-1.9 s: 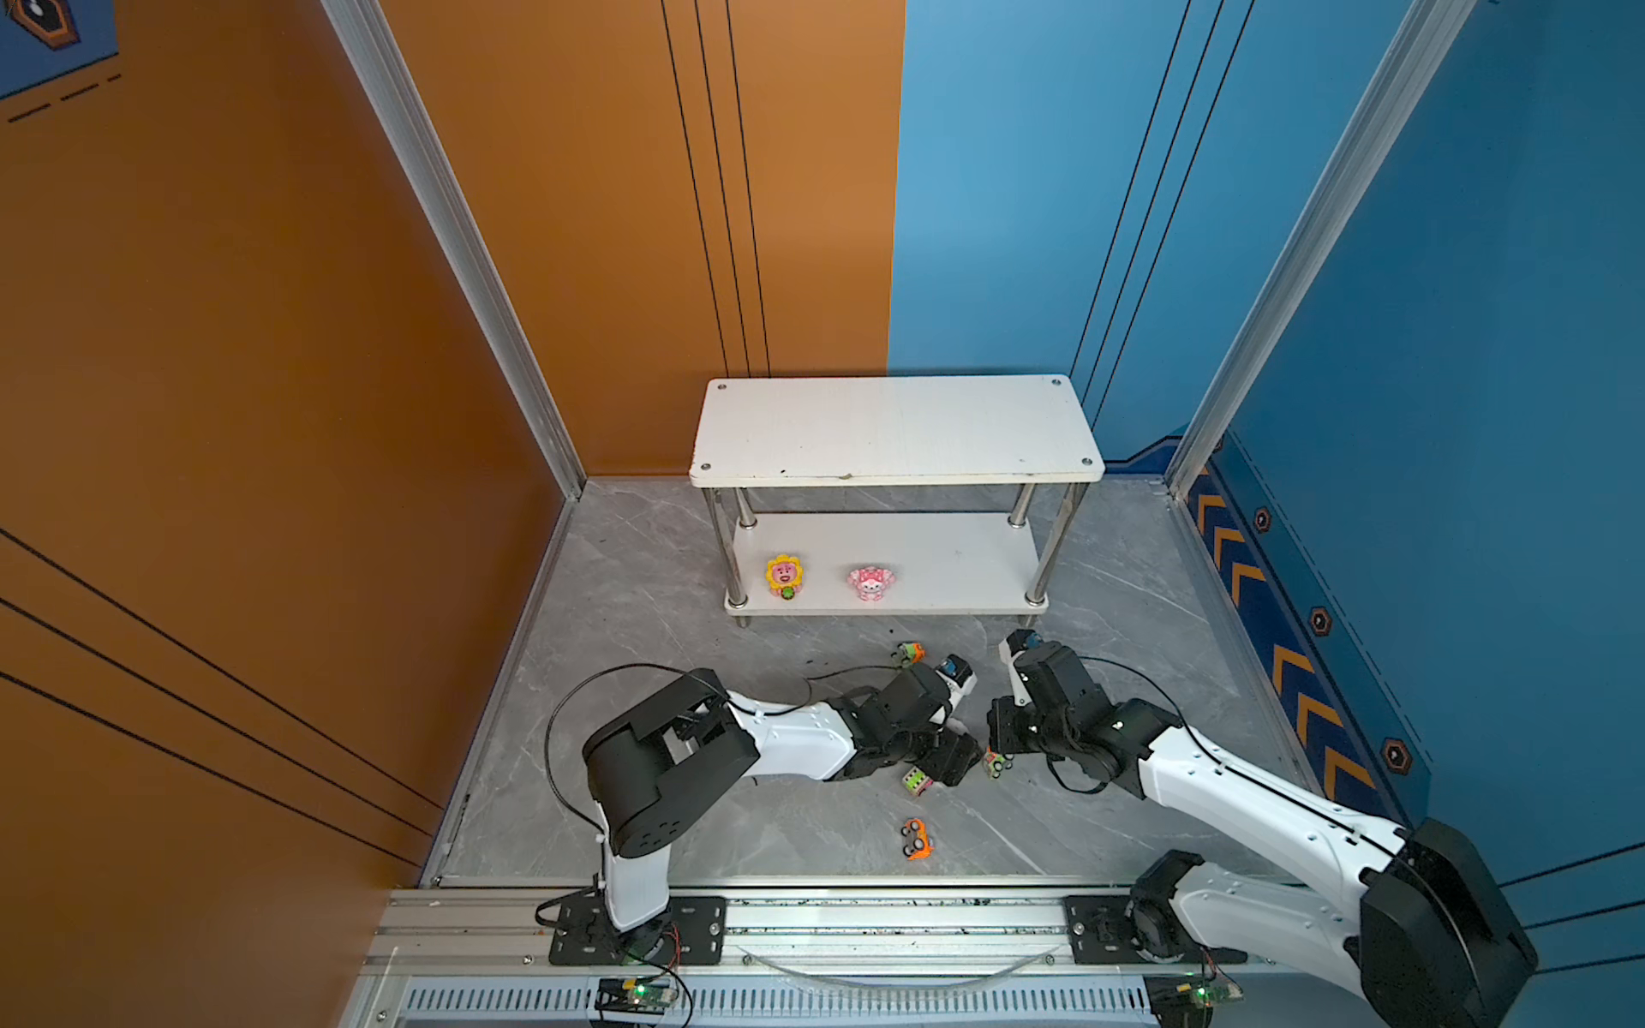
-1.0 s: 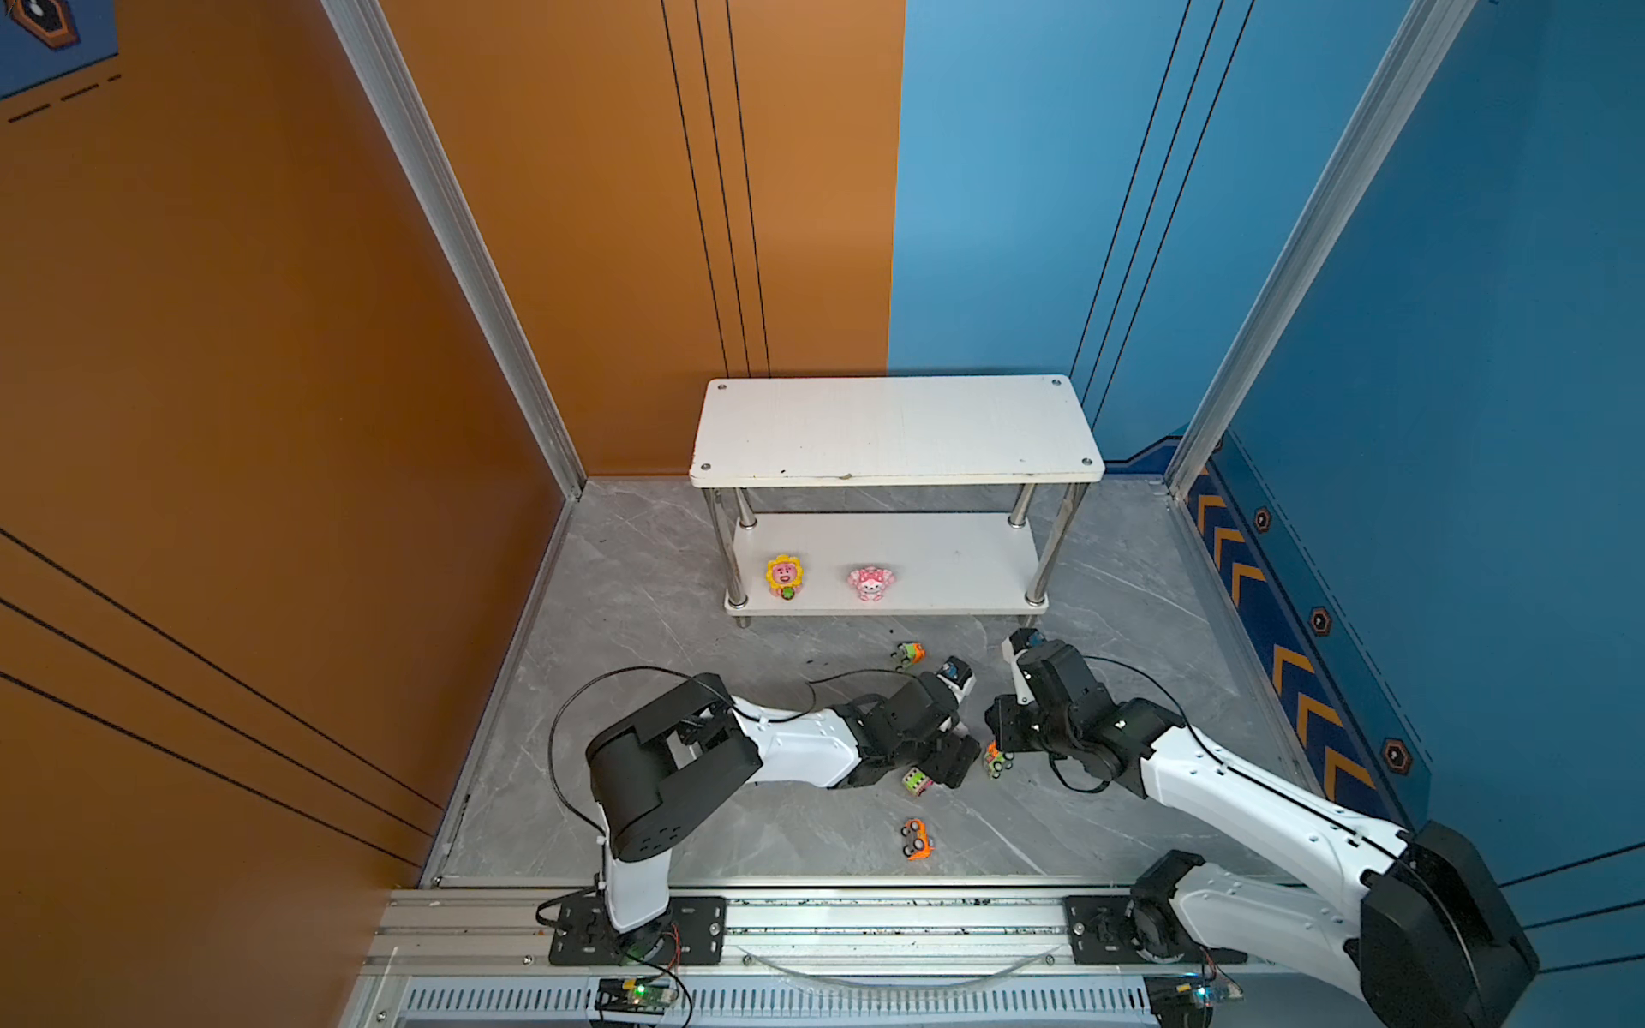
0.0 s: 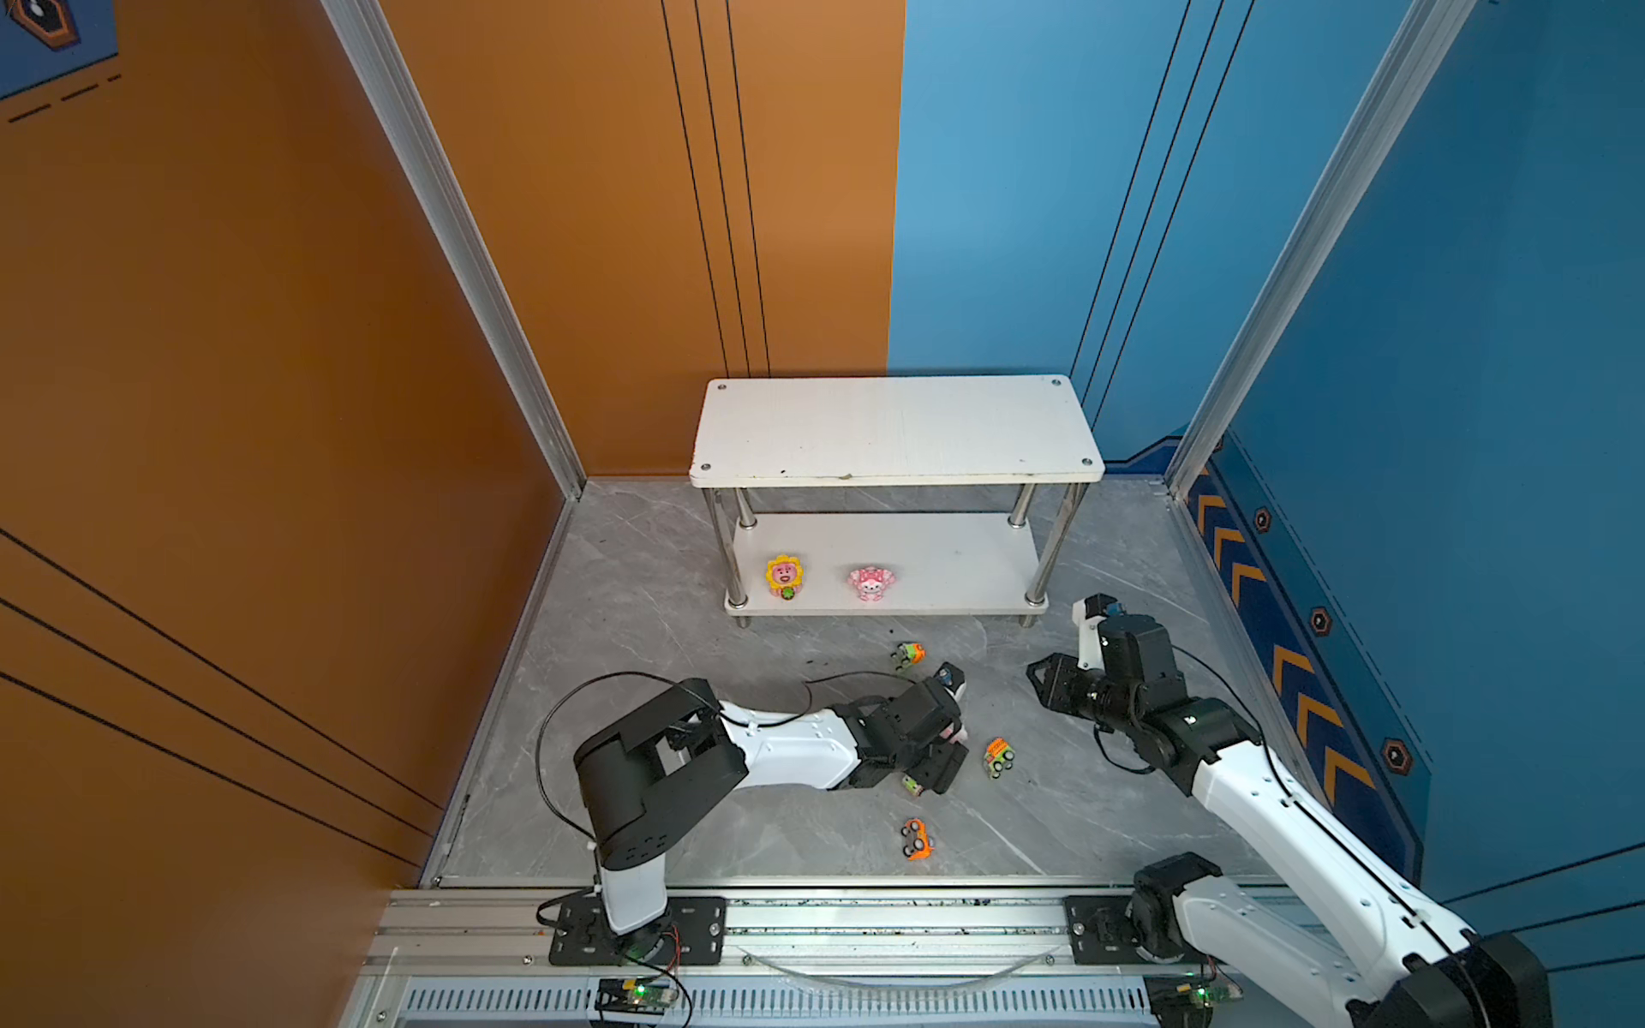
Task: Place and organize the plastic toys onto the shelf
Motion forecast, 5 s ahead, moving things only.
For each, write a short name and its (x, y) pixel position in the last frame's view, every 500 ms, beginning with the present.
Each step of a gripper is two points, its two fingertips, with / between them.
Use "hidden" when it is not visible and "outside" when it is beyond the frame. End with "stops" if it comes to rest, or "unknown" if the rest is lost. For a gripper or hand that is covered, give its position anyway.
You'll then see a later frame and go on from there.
pink and white round toy: (954, 735) (949, 736) (935, 742) (911, 737) (882, 729) (867, 723) (860, 718) (865, 715) (878, 718) stops
robot's left gripper: (916, 728)/(960, 761) (923, 735)/(949, 754) (914, 739)/(939, 757) (890, 741)/(914, 758) (866, 728)/(890, 746) (859, 721)/(883, 739) (853, 710)/(896, 740) (826, 689)/(874, 730) (806, 693)/(856, 748) (852, 691)/(891, 754) (880, 703)/(896, 733)
robot's right gripper: (1028, 670)/(1045, 675) (1027, 670)/(1045, 675) (970, 692)/(991, 689) (913, 715)/(940, 710) (872, 717)/(895, 721) (872, 716)/(883, 719) (867, 712)/(877, 716) (870, 709)/(876, 717) (889, 694)/(894, 702) (891, 706)/(897, 714) (888, 707)/(894, 716)

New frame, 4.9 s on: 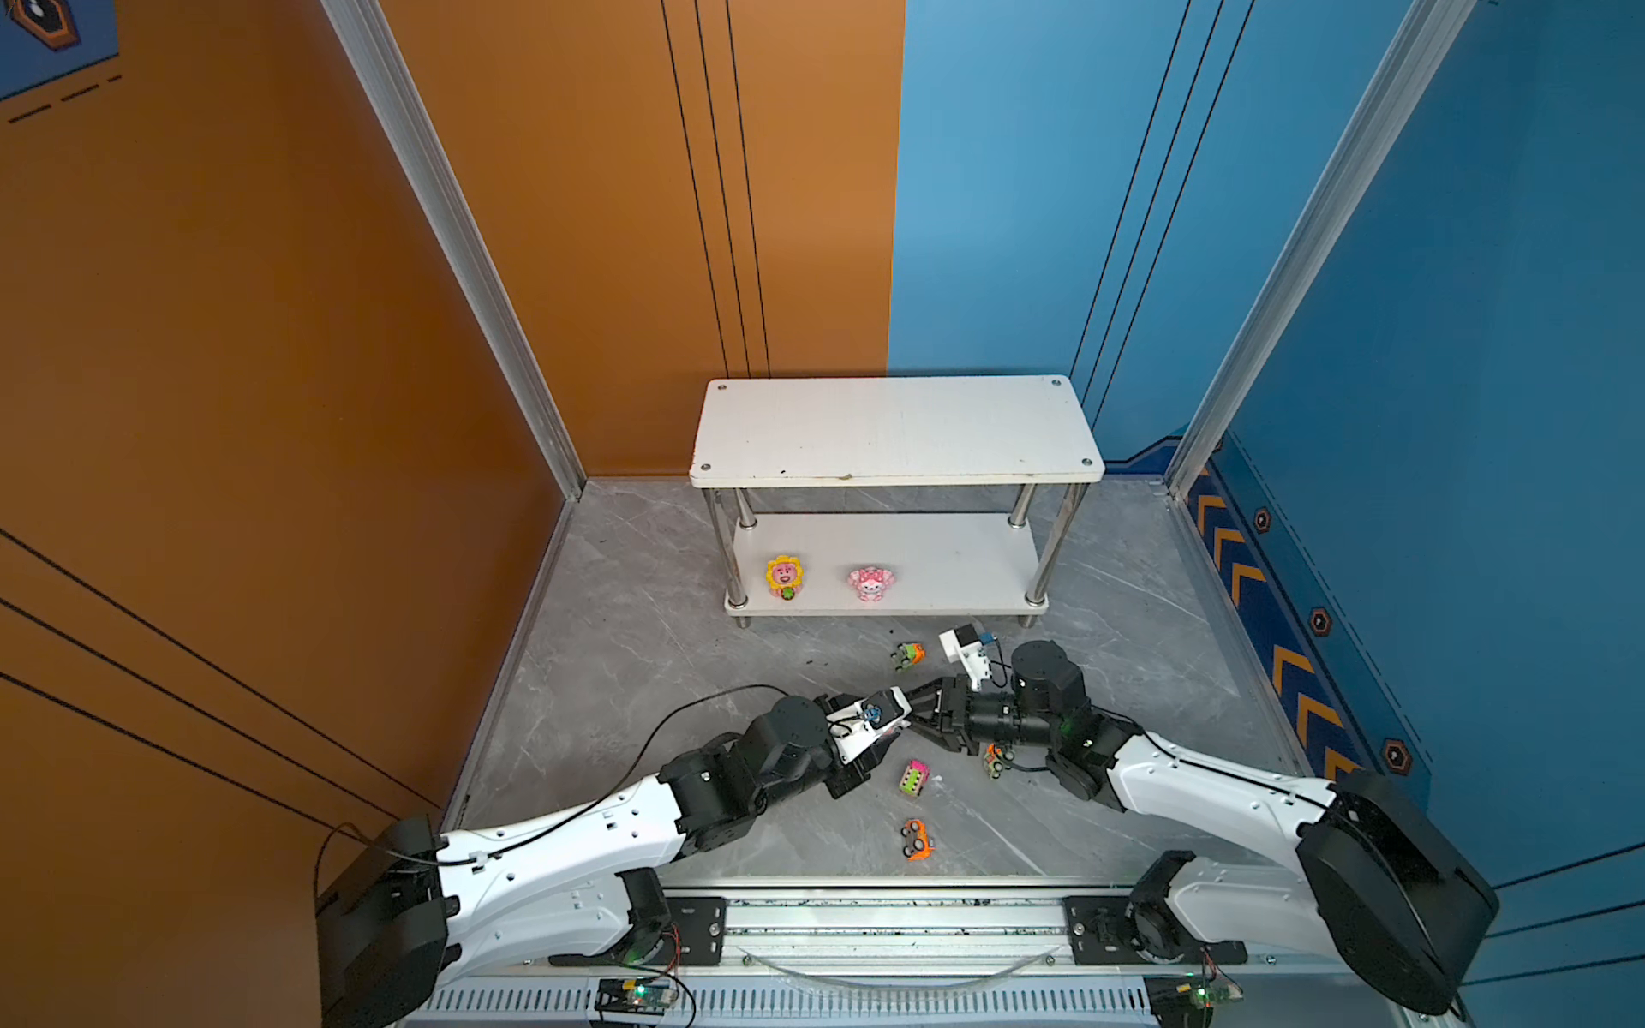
pink and white round toy: (884, 725) (884, 725) (884, 725) (897, 732) (907, 763) hidden hidden hidden (869, 815) stops
robot's left gripper: (880, 704)/(896, 734) (871, 689)/(906, 753) (878, 701)/(894, 730) (884, 720)/(898, 750) (863, 750)/(874, 780) (824, 788)/(833, 819) (834, 813)/(841, 845) (843, 800)/(853, 847) (853, 756)/(871, 813) (771, 691)/(820, 732) (780, 687)/(831, 716)
robot's right gripper: (888, 708)/(894, 716) (889, 706)/(894, 715) (887, 705)/(893, 713) (890, 708)/(913, 714) (972, 701)/(1005, 707) (987, 711)/(1020, 719) (993, 711)/(1025, 720) (998, 708)/(1029, 717) (998, 709)/(1030, 718) (922, 773)/(960, 746) (885, 818)/(914, 765)

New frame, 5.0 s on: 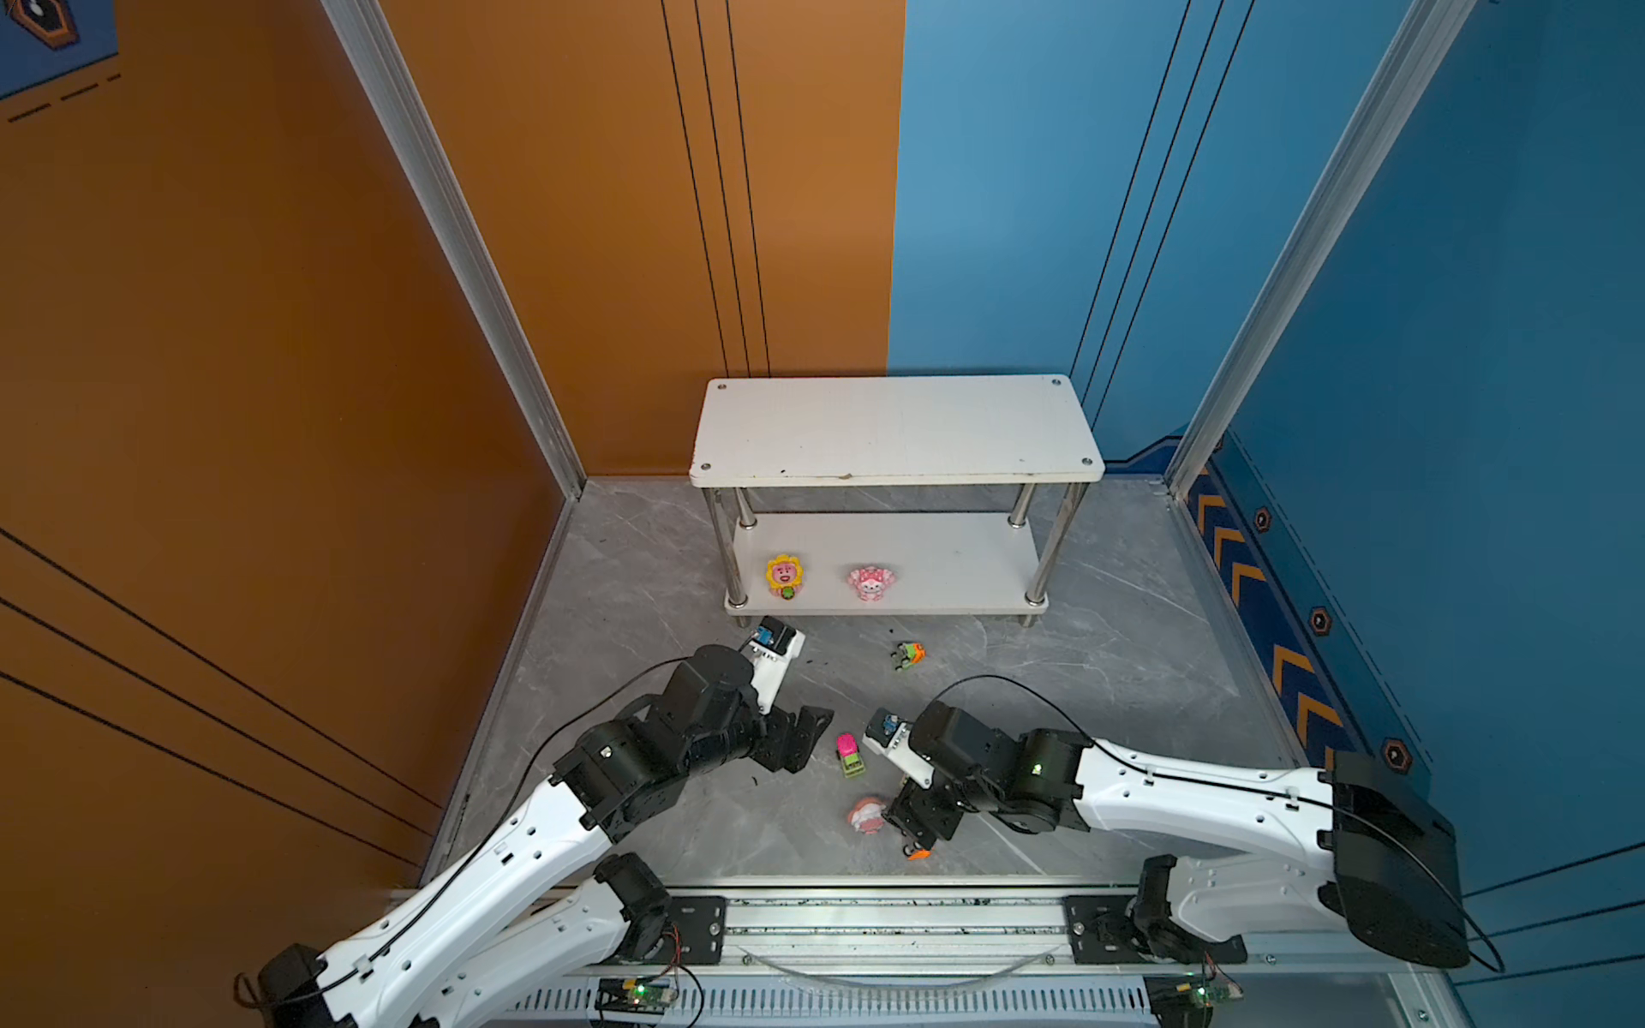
pink and white round toy: (869, 815) (869, 815) (868, 815) (866, 818) (873, 787) (908, 674) (941, 618) (952, 602) (954, 595) stops
robot's right gripper: (886, 817)/(916, 764) (857, 829)/(876, 777) (861, 843)/(873, 803) (862, 845)/(873, 810) (866, 830)/(873, 804) (906, 690)/(916, 667) (942, 635)/(950, 613) (951, 612)/(959, 592) (954, 608)/(961, 589) (951, 595)/(960, 576) (948, 594)/(958, 576)

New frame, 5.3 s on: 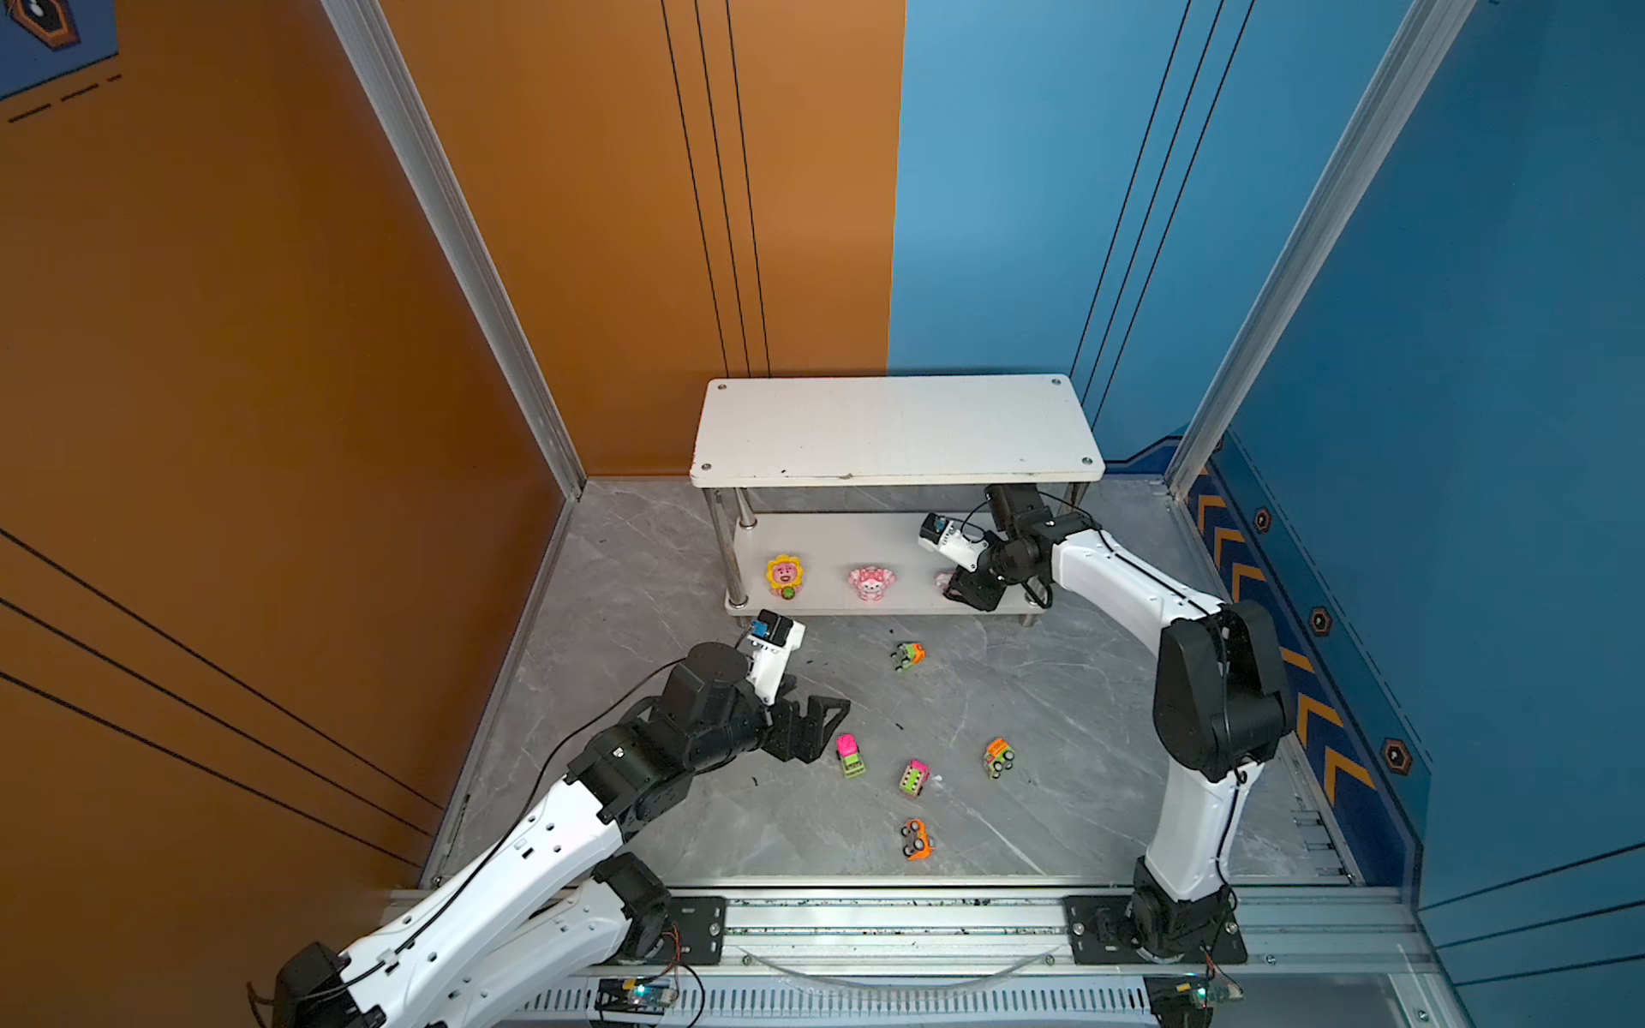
robot's left gripper: (796, 681)/(847, 706) (797, 682)/(847, 707) (796, 683)/(847, 708) (796, 683)/(846, 709) (796, 682)/(845, 709) (796, 683)/(845, 710) (796, 684)/(845, 711) (795, 684)/(845, 711) (746, 665)/(806, 688) (729, 683)/(783, 694) (754, 690)/(801, 702)
robot's right gripper: (947, 594)/(958, 574) (944, 597)/(962, 569) (943, 593)/(967, 565) (945, 593)/(970, 568) (956, 596)/(957, 595) (957, 598)/(959, 597) (966, 587)/(967, 586) (967, 588)/(968, 588) (919, 673)/(927, 664) (909, 678)/(937, 661) (923, 661)/(947, 653)

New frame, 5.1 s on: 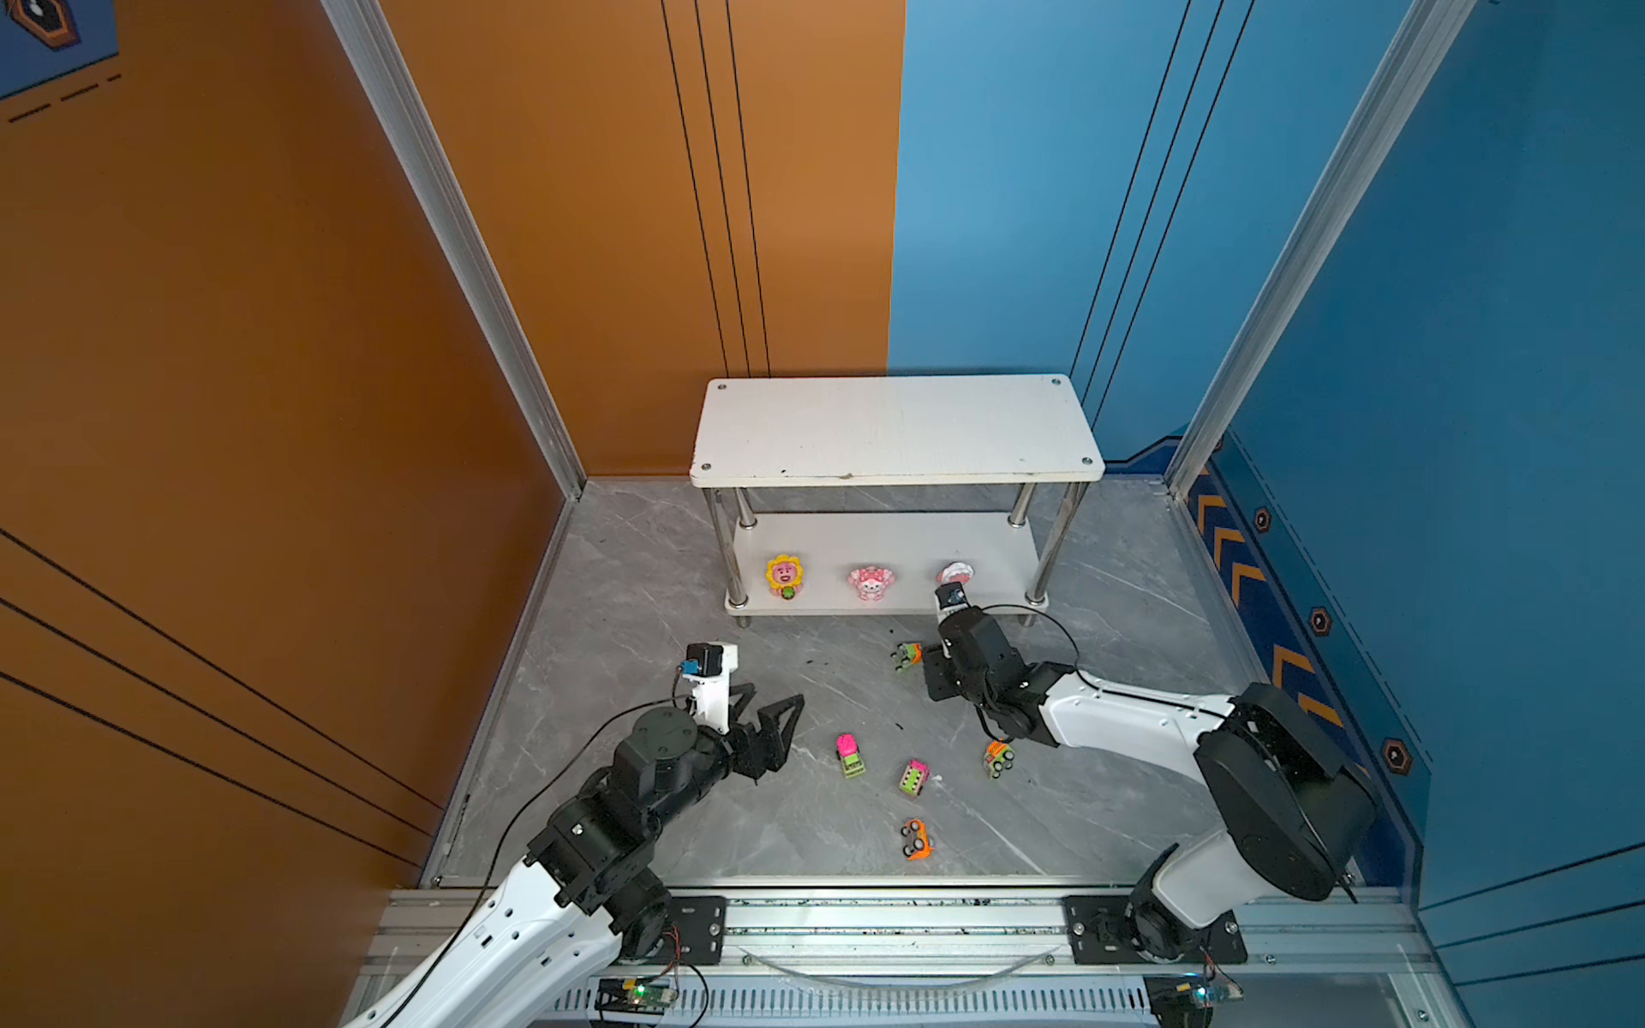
pink and green toy truck: (848, 753) hidden hidden hidden hidden (1074, 440) (1050, 415) (1055, 428) stops
robot's right gripper: (922, 655)/(946, 649) (853, 739)/(891, 713) (833, 761)/(869, 740) (869, 747)/(885, 740) (968, 609)/(988, 605) (1063, 434)/(1086, 434) (1034, 427)/(1054, 426) (1048, 437)/(1068, 436) (1048, 442)/(1073, 441) (1034, 445)/(1083, 444) (1045, 505)/(1101, 497)

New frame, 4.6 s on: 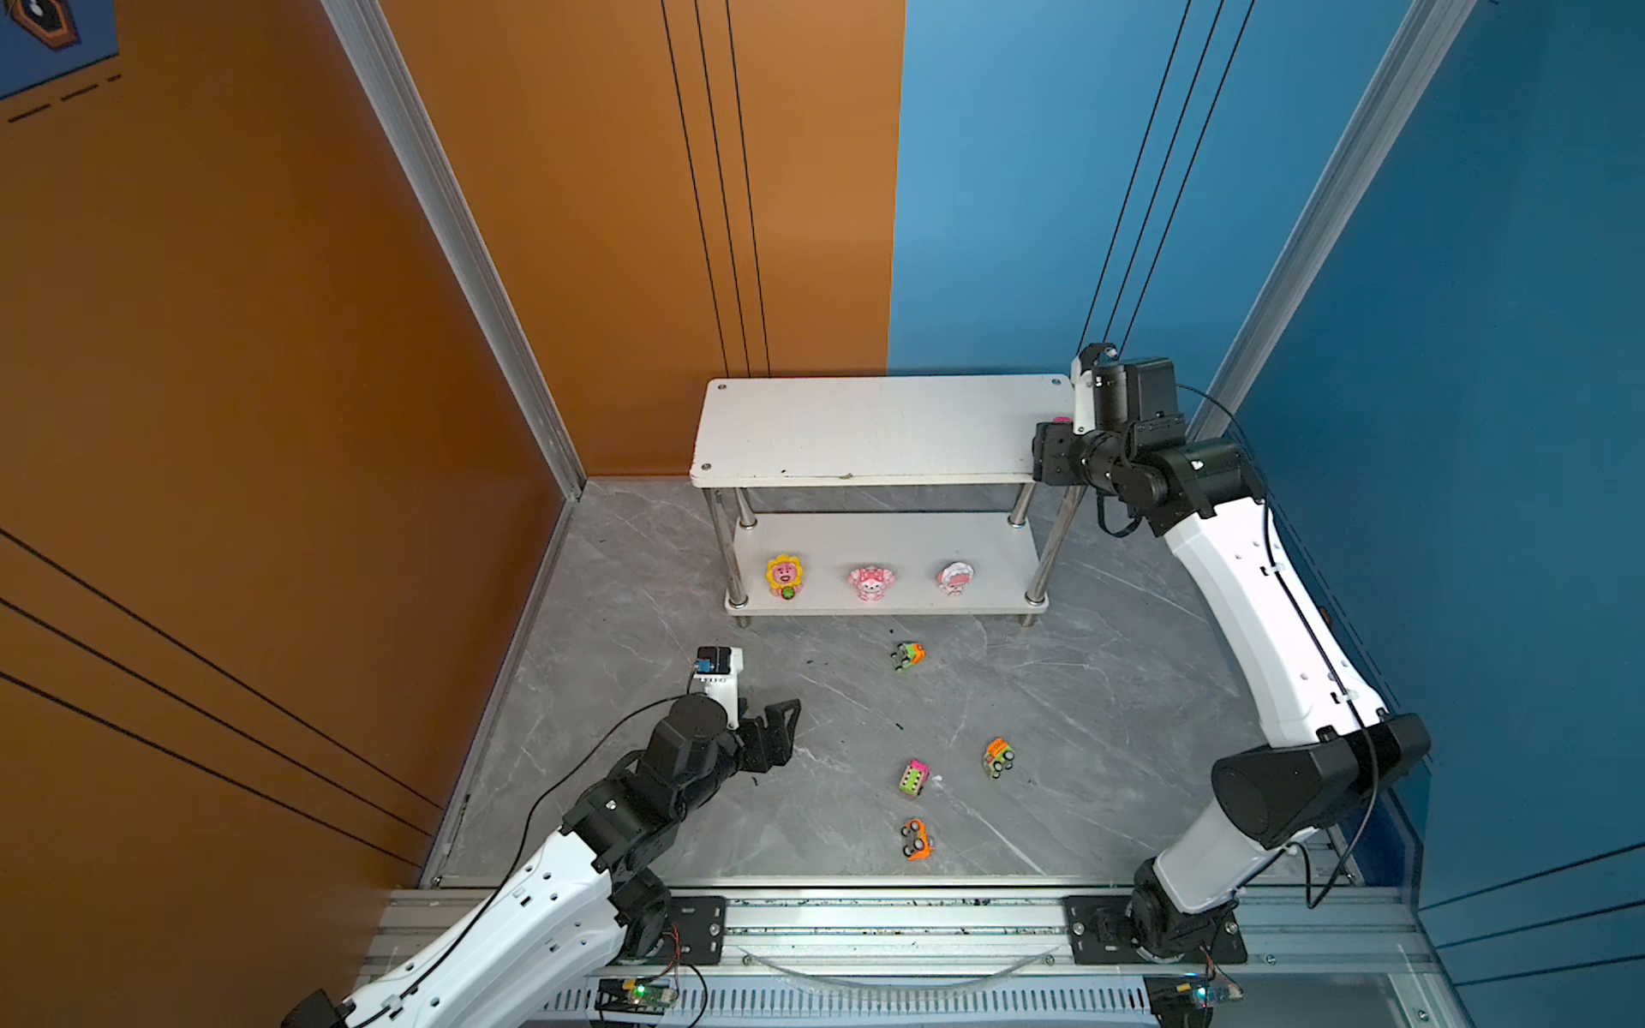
orange and green toy vehicle: (907, 655) (907, 655) (907, 655) (907, 655) hidden hidden (872, 675) (865, 685) stops
robot's left gripper: (747, 702)/(797, 705) (747, 704)/(798, 707) (760, 706)/(810, 710) (760, 706)/(810, 710) (761, 709)/(811, 713) (761, 709)/(811, 712) (748, 715)/(799, 717) (749, 712)/(800, 714) (761, 710)/(804, 713) (845, 734)/(866, 744) (866, 735)/(879, 740)
robot's right gripper: (1036, 444)/(1087, 443) (1032, 542)/(1082, 532) (912, 680)/(952, 664) (892, 670)/(935, 657) (889, 665)/(922, 653) (886, 665)/(910, 652) (873, 684)/(902, 663) (836, 724)/(870, 698) (874, 669)/(875, 669) (863, 653)/(865, 653) (865, 668)/(867, 668)

